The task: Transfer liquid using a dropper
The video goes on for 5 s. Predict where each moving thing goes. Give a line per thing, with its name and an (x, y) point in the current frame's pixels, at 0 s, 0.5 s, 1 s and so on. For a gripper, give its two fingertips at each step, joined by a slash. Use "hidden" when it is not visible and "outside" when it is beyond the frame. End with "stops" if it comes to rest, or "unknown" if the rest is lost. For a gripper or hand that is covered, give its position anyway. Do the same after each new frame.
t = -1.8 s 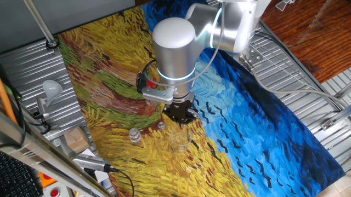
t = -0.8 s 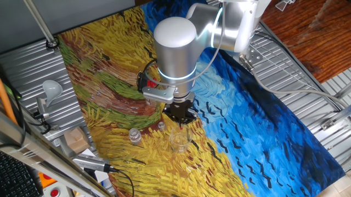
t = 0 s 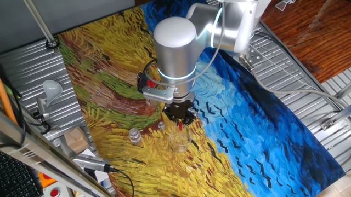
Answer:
gripper: (183, 125)/(181, 125) (183, 125)/(181, 125) (183, 125)/(181, 125) (183, 125)/(181, 125) (185, 126)/(181, 125) (186, 128)/(181, 126) (177, 119)/(176, 119) (171, 114)/(171, 114) (170, 114)/(170, 114) (161, 103)/(161, 103) (151, 94)/(151, 94)

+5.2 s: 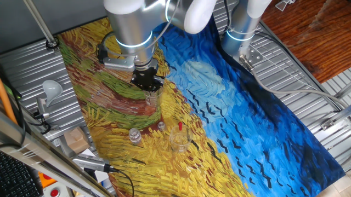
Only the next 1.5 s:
gripper: (151, 93)/(151, 93) (146, 89)/(146, 89) (136, 75)/(136, 75) (136, 76)/(136, 76)

